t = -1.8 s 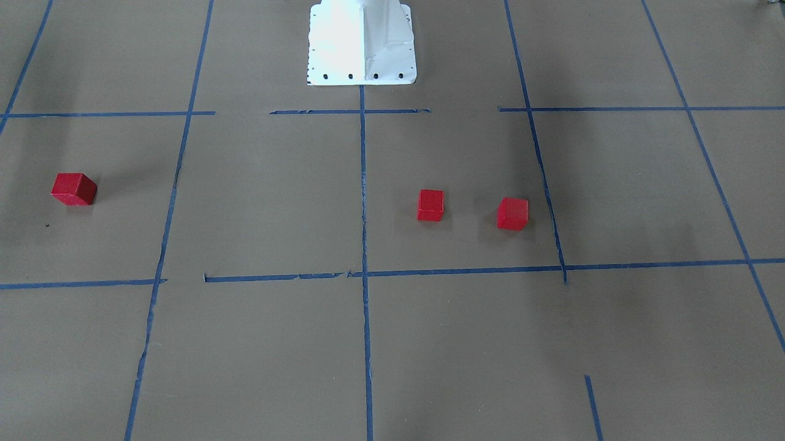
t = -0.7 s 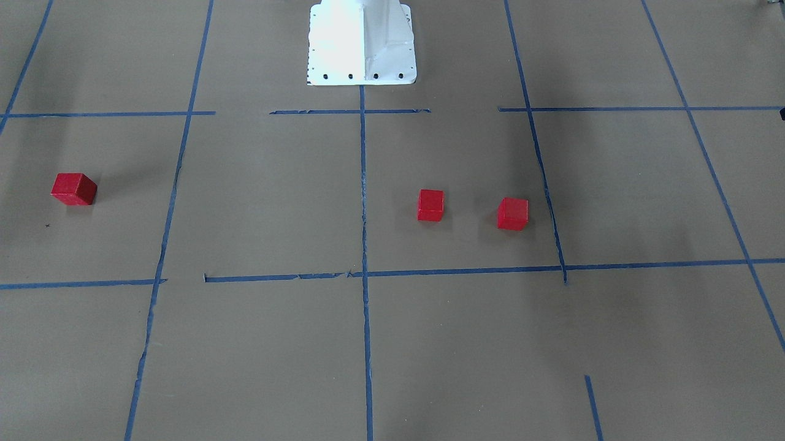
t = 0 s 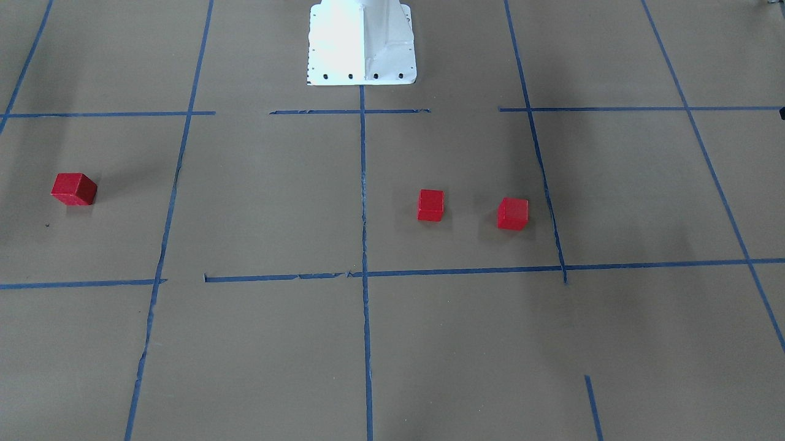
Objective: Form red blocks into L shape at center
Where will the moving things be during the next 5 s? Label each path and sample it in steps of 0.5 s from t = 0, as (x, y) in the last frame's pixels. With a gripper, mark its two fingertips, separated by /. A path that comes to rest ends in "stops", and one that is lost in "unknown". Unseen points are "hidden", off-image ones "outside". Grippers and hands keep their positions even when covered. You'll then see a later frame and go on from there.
red block: (74, 189) (74, 189) (74, 189) (74, 189) (74, 189) (74, 189) (74, 189) (74, 189) (87, 185) (106, 179) (207, 162)
robot's right gripper: outside outside outside (12, 144)/outside (33, 155)/outside (71, 177)/(24, 182) (83, 182)/(39, 188) (88, 185)/(44, 191) (89, 192)/(52, 196) (115, 182)/(89, 187) (237, 160)/(212, 166)

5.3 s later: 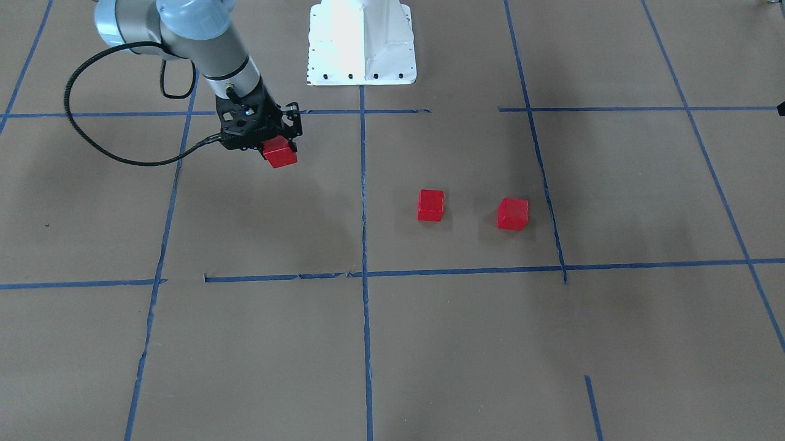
red block: (278, 151) (311, 153) (344, 156) (364, 159) stops
robot's left gripper: outside/(778, 111) outside/(778, 111) outside/(777, 110) outside/(777, 110) outside/(777, 110) outside/(777, 110) outside/(777, 110) outside/(777, 110) outside/(778, 111) outside/(753, 119) (714, 145)/(672, 130)
robot's right gripper: (293, 151)/(269, 158) (345, 153)/(321, 158) (372, 158)/(348, 161) (381, 164)/(357, 164) (376, 166)/(352, 167) (372, 169)/(348, 170) (372, 169)/(349, 170) (379, 165)/(340, 169) (370, 159)/(328, 165) (324, 156)/(280, 161) (252, 166)/(207, 167)

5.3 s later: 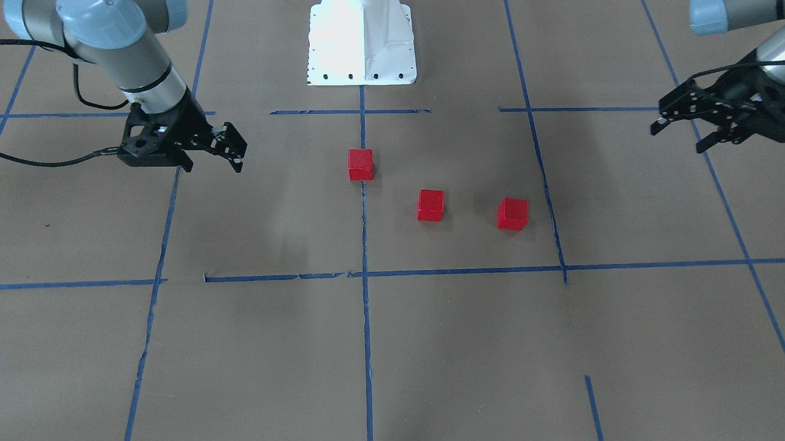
red block: (430, 205) (430, 205) (430, 205) (430, 205) (426, 207) (422, 210) (399, 201) (371, 189) (368, 187) (365, 185) (362, 184)
robot's left gripper: (636, 156)/(595, 139) (496, 171)/(454, 161) (467, 191)/(426, 184) (458, 199)/(417, 196) (445, 203)/(408, 202) (436, 212)/(412, 212) (408, 201)/(383, 201) (381, 190)/(357, 190) (376, 187)/(352, 187) stops
robot's right gripper: (211, 174)/(164, 174) (167, 181)/(120, 177) (159, 179)/(113, 174) (160, 178)/(114, 174) (159, 179)/(113, 174) (157, 179)/(111, 174) stops

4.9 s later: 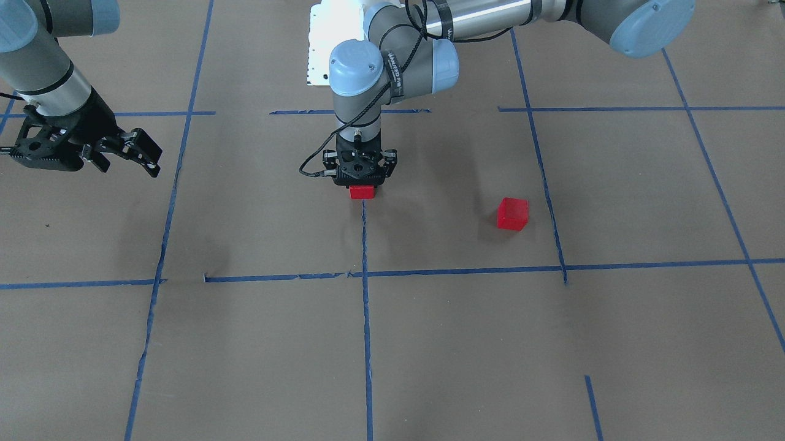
robot's left gripper: (372, 185)/(348, 185) (371, 184)/(346, 184) (375, 183)/(343, 184) (388, 184)/(344, 184) (459, 192)/(414, 189) (532, 210)/(486, 203) (549, 219)/(504, 210) (543, 212)/(500, 205) (543, 214)/(501, 209) (534, 218)/(493, 214) (525, 219)/(493, 216)
robot's right gripper: (155, 174)/(109, 169) (156, 173)/(109, 169) (156, 173)/(109, 169) (157, 173)/(111, 169) (161, 170)/(115, 167) (165, 170)/(118, 167) (171, 170)/(125, 167) (173, 169)/(127, 166) (176, 168)/(130, 165) stops

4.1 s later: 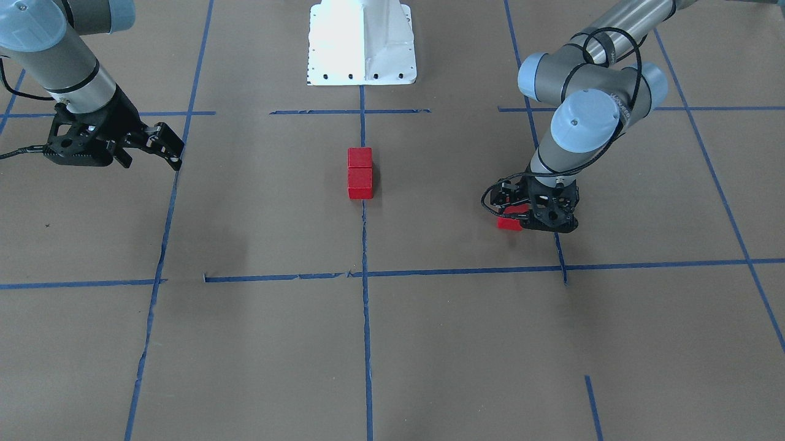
red block: (513, 213) (512, 213) (512, 213) (487, 204) (451, 192) (417, 180) (410, 176) (403, 175) (395, 178) (391, 180) (389, 181)
robot's left gripper: (543, 215)/(500, 211) (532, 218)/(491, 214) (521, 219)/(494, 217) (493, 211)/(470, 217) (438, 185)/(425, 202) (421, 173)/(419, 194) (415, 169)/(416, 190) (401, 168)/(403, 189) (392, 171)/(394, 192) stops

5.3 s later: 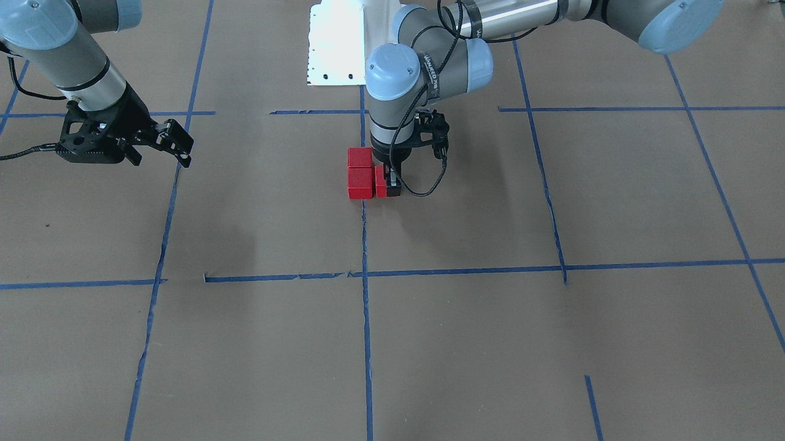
robot's left gripper: (387, 174)/(389, 195) (384, 176)/(386, 197) (384, 165)/(386, 200) (387, 160)/(388, 196) (422, 141)/(417, 178) (508, 146)/(493, 180) (648, 153)/(616, 174) (780, 142)/(735, 147) outside outside outside
robot's right gripper: (187, 164)/(142, 163) (188, 164)/(142, 163) (188, 164)/(142, 163) (188, 164)/(142, 163) (185, 161)/(139, 160) (139, 172)/(92, 169) (55, 199)/(4, 199) outside outside outside outside

